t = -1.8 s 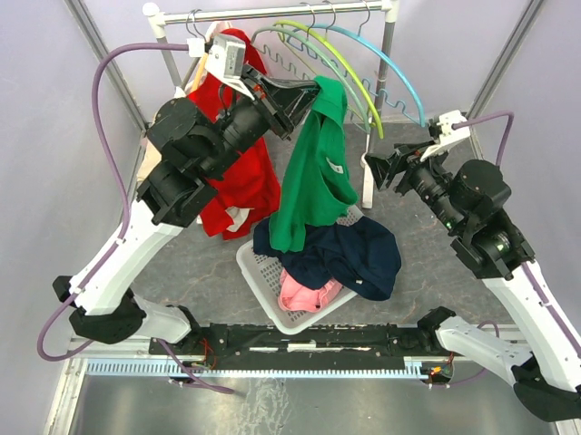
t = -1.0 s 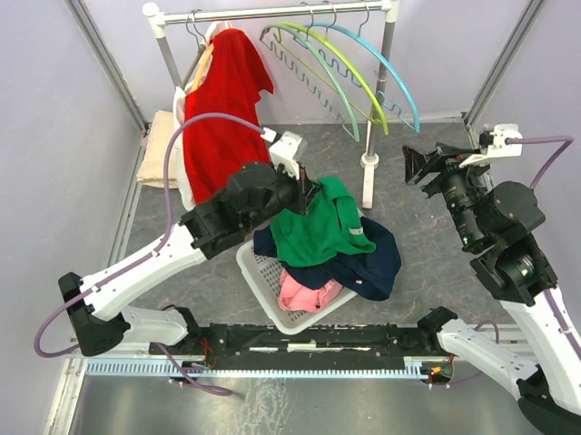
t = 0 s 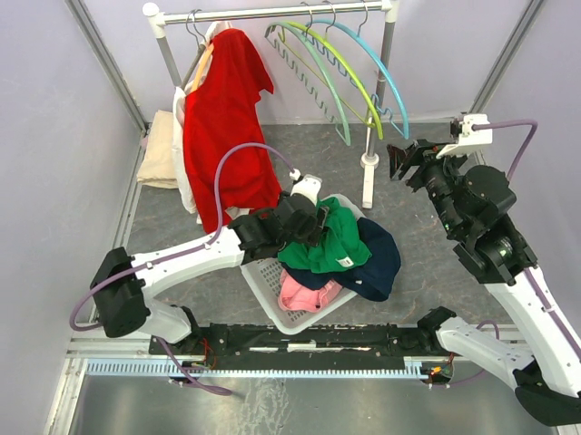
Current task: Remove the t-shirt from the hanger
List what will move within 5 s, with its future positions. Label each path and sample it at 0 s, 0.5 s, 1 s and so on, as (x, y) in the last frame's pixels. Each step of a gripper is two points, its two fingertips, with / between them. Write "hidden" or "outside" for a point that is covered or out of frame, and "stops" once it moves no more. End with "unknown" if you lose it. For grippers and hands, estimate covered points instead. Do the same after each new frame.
green t-shirt: (325, 240) (324, 240) (326, 238) (330, 230) (323, 248) (319, 251) stops
robot's left gripper: (295, 220)/(318, 228) (304, 232)/(307, 233) (318, 214)/(318, 214) (330, 207)/(330, 207) (311, 234)/(311, 234) (314, 250)/(314, 250) (304, 231)/(320, 239) (288, 190)/(319, 199) (249, 135)/(289, 136) (201, 58)/(245, 52) (192, 70)/(233, 67)
robot's right gripper: (391, 144)/(419, 141) (389, 145)/(417, 143) (391, 147)/(420, 145) (397, 148)/(425, 146) (397, 150)/(425, 148) (394, 151)/(422, 149) (391, 151)/(419, 148) (384, 142)/(412, 136) (355, 125)/(380, 116) (363, 128)/(388, 118) (369, 133)/(394, 124)

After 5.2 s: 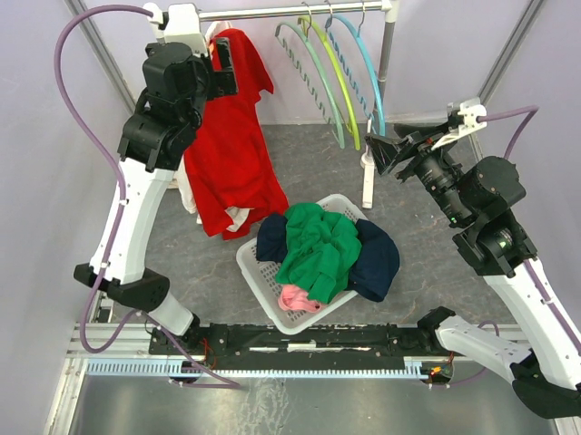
red t-shirt: (231, 138) (231, 138) (237, 135) (244, 137) (254, 136) (275, 129) (281, 131) (284, 132) (283, 134) stops
orange hanger: (209, 65) hidden hidden hidden (243, 62) (276, 60) (283, 63) (289, 63) (288, 65) (284, 67) (282, 67)
white printed t-shirt: (207, 129) (207, 129) (207, 129) (210, 128) (213, 126) (219, 121) (221, 120) stops
robot's left gripper: (187, 70)/(227, 67) (195, 76)/(233, 74) (204, 77)/(238, 76) (220, 79)/(234, 79) (234, 76)/(237, 76) (276, 73)/(279, 73) (278, 87)/(299, 89) (299, 95)/(319, 99) (290, 106)/(311, 110) (251, 98)/(275, 98) (229, 121)/(253, 118)
robot's right gripper: (369, 133)/(395, 125) (368, 134)/(394, 125) (367, 135)/(393, 126) (369, 136)/(395, 127) (369, 136)/(395, 128) (366, 135)/(392, 127) (352, 133)/(377, 124) (349, 124)/(373, 115) (330, 121)/(351, 111) (306, 120)/(323, 109) (272, 123)/(288, 112)

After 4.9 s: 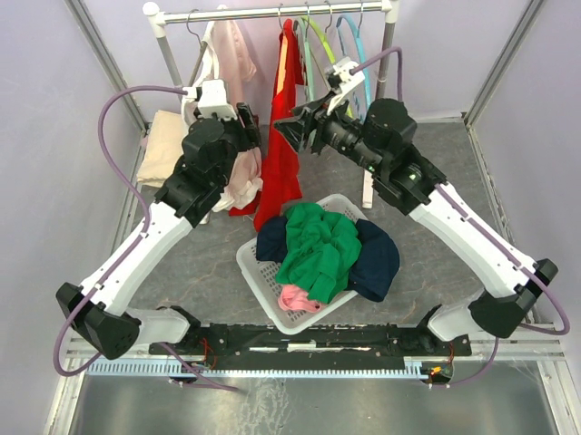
red t-shirt: (280, 136) (280, 136) (280, 136) (280, 136) (280, 135) (281, 132) (282, 129) (283, 127) (284, 125) (290, 133) (301, 151)
orange hanger: (282, 67) (283, 67) (283, 67) (284, 67) (285, 67) (286, 65) (287, 64) (287, 63) (284, 62) (288, 73) (301, 95)
robot's left gripper: (232, 118)/(256, 116) (235, 123)/(258, 122) (246, 128)/(268, 128) (251, 130)/(272, 131) (256, 131)/(278, 132) (259, 132)/(280, 133) (248, 130)/(270, 130) (243, 126)/(265, 126) (243, 126)/(265, 126) (241, 125)/(264, 125) (244, 100)/(268, 100)
robot's right gripper: (275, 123)/(291, 111) (271, 113)/(289, 104) (269, 101)/(287, 95) (272, 100)/(290, 95) (274, 86)/(292, 83) (281, 86)/(292, 84) (291, 80)/(298, 80) (294, 78)/(297, 78) (289, 78)/(292, 77) (293, 73)/(296, 72) (318, 110)/(321, 109)

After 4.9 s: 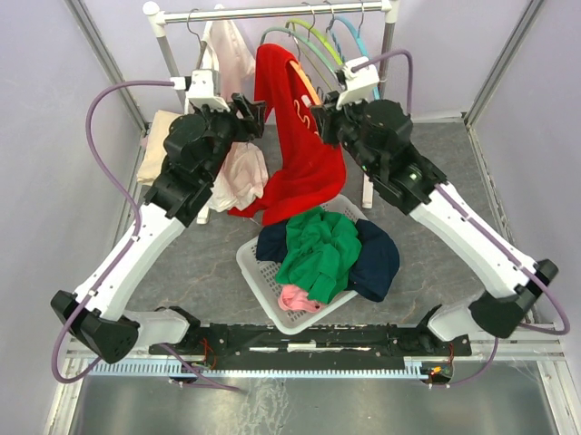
red t-shirt: (299, 149) (309, 159) (311, 161) (312, 163) (314, 164) (315, 166) (315, 169) (315, 172) (312, 170) (307, 162) (301, 149)
orange hanger: (299, 92) (308, 103) (310, 106) (312, 110) (319, 112) (320, 115) (318, 120) (316, 125) (310, 122) (299, 112) (286, 90)
robot's left gripper: (241, 103)/(265, 102) (277, 92)/(299, 96) (287, 90)/(308, 96) (298, 89)/(298, 89) (319, 97)/(319, 97) (309, 99)/(325, 109) (302, 83)/(320, 95) (312, 89)/(320, 95) (318, 95)/(318, 95) (300, 72)/(300, 72) (278, 34)/(278, 34)
robot's right gripper: (314, 107)/(317, 106) (335, 131)/(338, 130) (333, 132)/(336, 131) (333, 132)/(336, 131) (333, 129)/(336, 128) (332, 132)/(335, 131) (329, 138)/(332, 137) (329, 142)/(332, 141) (328, 143)/(333, 141) (337, 145)/(360, 132) (345, 156)/(370, 144)

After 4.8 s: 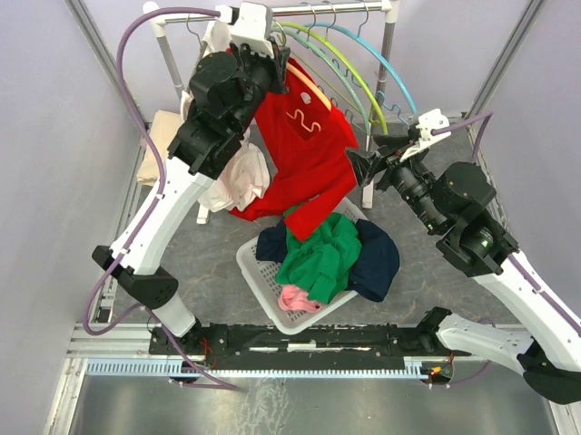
red t-shirt: (302, 150) (298, 145) (301, 145) (305, 150) (306, 153) (298, 159) (293, 165) (297, 180) (299, 186) stops
orange hanger: (289, 92) (281, 85) (283, 84) (288, 86) (289, 89) (290, 101) (295, 114) (315, 146) (324, 155) (329, 157) (333, 156)
robot's left gripper: (288, 49)/(288, 49) (275, 34)/(275, 34) (273, 34)/(273, 34) (273, 40)/(273, 40) (270, 39)/(270, 39) (272, 51)/(272, 51) (285, 62)/(285, 62) (311, 100)/(311, 100) (318, 110)/(318, 110) (322, 110)/(322, 110) (324, 109)/(324, 109)
robot's right gripper: (347, 148)/(372, 136) (347, 162)/(363, 154) (369, 164)/(369, 164) (378, 173)/(378, 173) (384, 172)/(384, 172) (374, 170)/(393, 171) (382, 158)/(404, 156) (361, 123)/(384, 115) (335, 142)/(355, 134) (331, 144)/(350, 137) (334, 143)/(344, 139)

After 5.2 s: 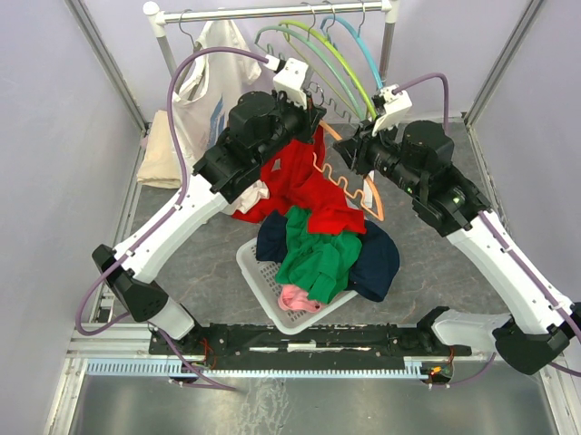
orange hanger: (334, 155) (335, 157) (340, 155) (334, 142) (321, 120) (307, 99) (300, 86) (294, 74) stops
robot's left gripper: (325, 109)/(325, 109) (312, 101)/(337, 111) (291, 115)/(320, 125) (277, 141)/(306, 148) (280, 160)/(308, 166) (279, 169)/(307, 173) (280, 169)/(307, 173) (280, 168)/(307, 172) (277, 165)/(305, 169) (278, 164)/(305, 167) (285, 171)/(314, 173)
robot's right gripper: (337, 143)/(341, 141) (339, 151)/(341, 150) (346, 146)/(348, 146) (362, 140)/(363, 139) (354, 123)/(356, 122) (323, 95)/(325, 95) (306, 81)/(307, 80) (302, 62)/(303, 61) (298, 67)/(304, 65) (318, 78)/(340, 72) (357, 96)/(380, 89)

